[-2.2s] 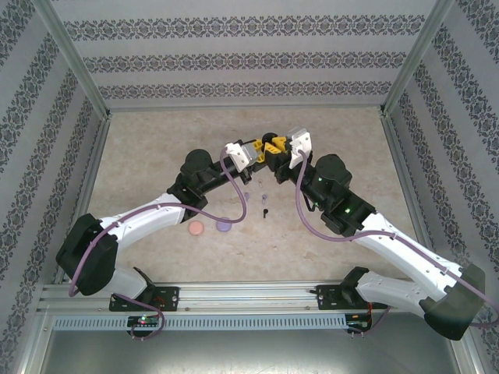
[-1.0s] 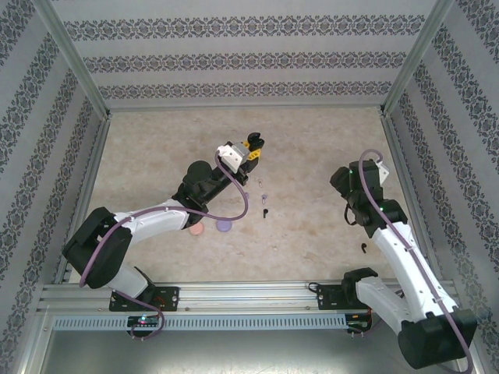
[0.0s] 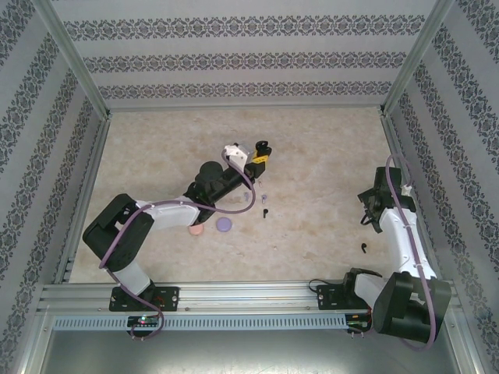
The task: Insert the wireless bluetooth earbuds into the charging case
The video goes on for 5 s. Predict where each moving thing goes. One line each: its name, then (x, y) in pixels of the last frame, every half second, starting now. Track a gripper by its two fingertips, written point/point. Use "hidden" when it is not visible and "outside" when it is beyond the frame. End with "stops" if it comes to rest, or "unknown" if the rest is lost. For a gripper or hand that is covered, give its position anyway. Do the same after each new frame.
black charging case: (263, 149) (272, 138) (274, 141) (272, 142) (269, 143) (264, 145) (259, 145) (260, 147) stops
black earbud: (364, 248) (364, 248) (364, 248) hidden hidden (338, 229) (337, 229) (337, 229) hidden (324, 218) (324, 218)
robot's left gripper: (262, 153)/(266, 156) (272, 142)/(275, 145) (273, 146)/(277, 148) (273, 146)/(277, 149) (269, 147)/(273, 149) (263, 150)/(267, 152) (259, 151)/(263, 154) (260, 152)/(263, 155) stops
robot's right gripper: (369, 201)/(380, 221) (367, 213)/(380, 232) (361, 224)/(371, 243) (357, 230)/(366, 249) (349, 229)/(360, 247) (323, 203)/(338, 217) (337, 204)/(351, 218) (327, 223)/(341, 234) (314, 215)/(328, 224) (304, 188)/(318, 197) (309, 201)/(324, 210)

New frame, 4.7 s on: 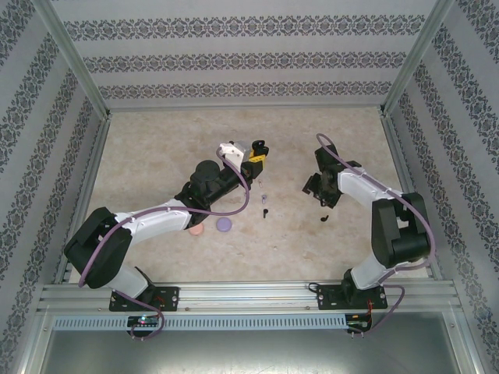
black earbud: (324, 218) (324, 218) hidden (326, 223) (324, 224) (322, 226) stops
robot's right gripper: (309, 192)/(324, 201) (311, 204)/(325, 213) (313, 213)/(327, 223) (316, 207)/(333, 215) (312, 215)/(328, 222) (307, 217)/(322, 225) (311, 218)/(327, 226) (307, 220)/(323, 228) (311, 217)/(326, 221) (312, 220)/(324, 223) (314, 224)/(323, 225)

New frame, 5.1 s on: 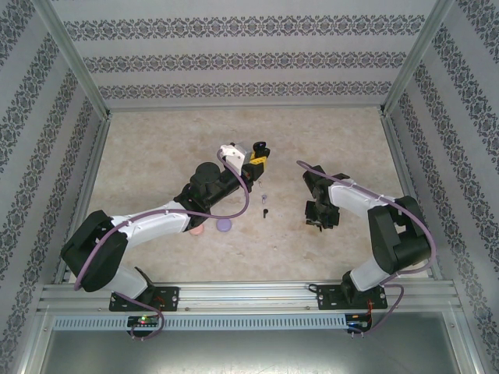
black charging case: (261, 150) (261, 150) (261, 150) (262, 151) (263, 152) (263, 152) (262, 153) (261, 154) (260, 155) (259, 158) (266, 163)
black earbud: (319, 227) (319, 227) (318, 227) (318, 226) (316, 223) (314, 221) (308, 216) (305, 214) (310, 216) hidden hidden
robot's left gripper: (261, 155)/(264, 158) (261, 155)/(264, 158) (261, 155)/(264, 158) (262, 156)/(265, 159) (262, 157)/(266, 160) (262, 157)/(266, 160) (262, 157)/(266, 160) (261, 159)/(265, 162) (260, 160)/(263, 163) (258, 163)/(262, 167) (264, 171)/(267, 175)
robot's right gripper: (314, 224)/(323, 226) (314, 224)/(322, 226) (314, 224)/(320, 225) (315, 222)/(322, 224) (315, 220)/(325, 224) (312, 217)/(322, 221) (309, 216)/(320, 221) (303, 211)/(313, 216) (307, 213)/(309, 214) (306, 185)/(308, 185) (295, 141)/(298, 141)

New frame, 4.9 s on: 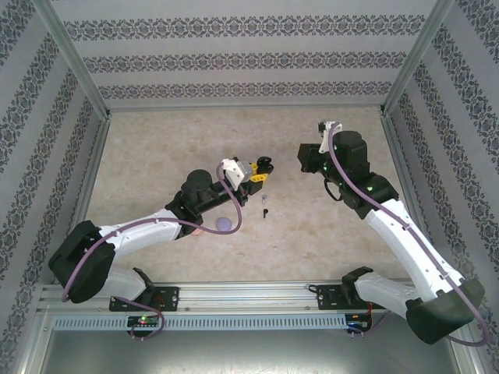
black charging case: (264, 165) (274, 154) (279, 146) (280, 144) (280, 145) (280, 145) (280, 145) (279, 145) (278, 146) (276, 143) (275, 140)
black earbud: hidden (289, 144) (287, 142) (283, 142) (282, 142) (281, 143) (280, 145) (279, 146) (278, 147) (277, 146) (276, 142)
robot's left gripper: (264, 170)/(266, 174) (273, 161)/(275, 166) (280, 148)/(282, 153) (280, 148)/(282, 153) (280, 149)/(282, 154) (280, 149)/(283, 154) (281, 150)/(283, 155) (280, 150)/(282, 155) (278, 149)/(281, 153) (275, 147)/(278, 152) (274, 144)/(277, 149)
robot's right gripper: (301, 147)/(303, 148) (289, 134)/(291, 133) (290, 140)/(292, 139) (286, 140)/(288, 139) (284, 140)/(286, 139) (284, 142)/(285, 141) (282, 146)/(283, 145) (279, 149)/(280, 148) (275, 151)/(283, 147) (271, 154)/(290, 149) (264, 150)/(283, 149)

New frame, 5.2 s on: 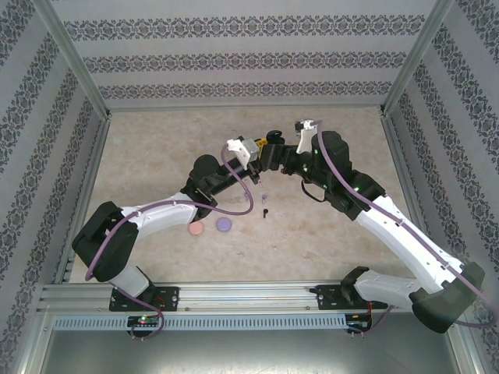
black charging case: (275, 139) (274, 139) (274, 141) (276, 145) (275, 146) (269, 148) (259, 151) (240, 145) (231, 143) (227, 141) (225, 141)
black earbud: (276, 142) hidden (276, 144) (277, 147) (277, 148) (271, 150) (260, 153) (242, 148) (233, 146) (228, 143) (227, 144)
robot's left gripper: (274, 144)/(277, 148) (274, 144)/(277, 148) (274, 145)/(277, 149) (275, 150)/(278, 154) (275, 150)/(278, 154) (275, 150)/(277, 154) (259, 156)/(263, 161) (240, 150)/(244, 154) (231, 147)/(235, 150) (227, 145)/(231, 149) (226, 146)/(230, 149)
robot's right gripper: (262, 149)/(281, 149) (269, 143)/(287, 146) (298, 133)/(304, 135) (295, 144)/(295, 144) (283, 149)/(283, 150) (277, 147)/(277, 147) (294, 162)/(306, 166) (275, 207)/(290, 211) (262, 207)/(275, 209) (261, 209)/(272, 211) (265, 210)/(271, 211)

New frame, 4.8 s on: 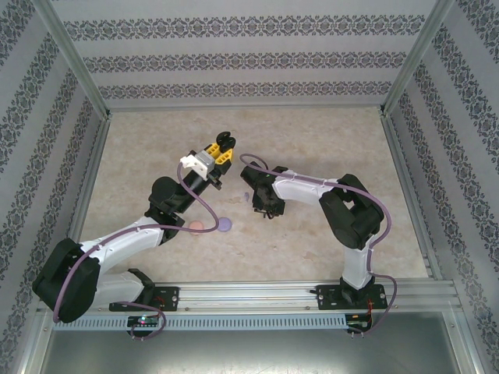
black charging case: (225, 141) (226, 142) (226, 143) (233, 150) (247, 148) (253, 146) (254, 146) (254, 146) (254, 146) (254, 146) (258, 148)
black earbud: (227, 143) (227, 144) (228, 145) (235, 153) (249, 151) (255, 149) (255, 149) (255, 149) hidden hidden hidden
robot's left gripper: (226, 145)/(230, 149) (226, 146)/(230, 149) (226, 147)/(230, 150) (233, 155)/(236, 159) (247, 152)/(250, 157) (254, 150)/(257, 154) (255, 150)/(257, 155) (255, 151)/(258, 155) (255, 151)/(258, 155) (255, 151)/(257, 155) (258, 153)/(260, 158)
robot's right gripper: (263, 210)/(271, 211) (266, 210)/(270, 211) (266, 198)/(270, 199) (274, 153)/(278, 154) (270, 128)/(275, 128) (264, 133)/(269, 132) (261, 135)/(265, 134) (259, 139)/(263, 138) (257, 141)/(260, 140) (253, 142)/(266, 141) (265, 128)/(283, 130)

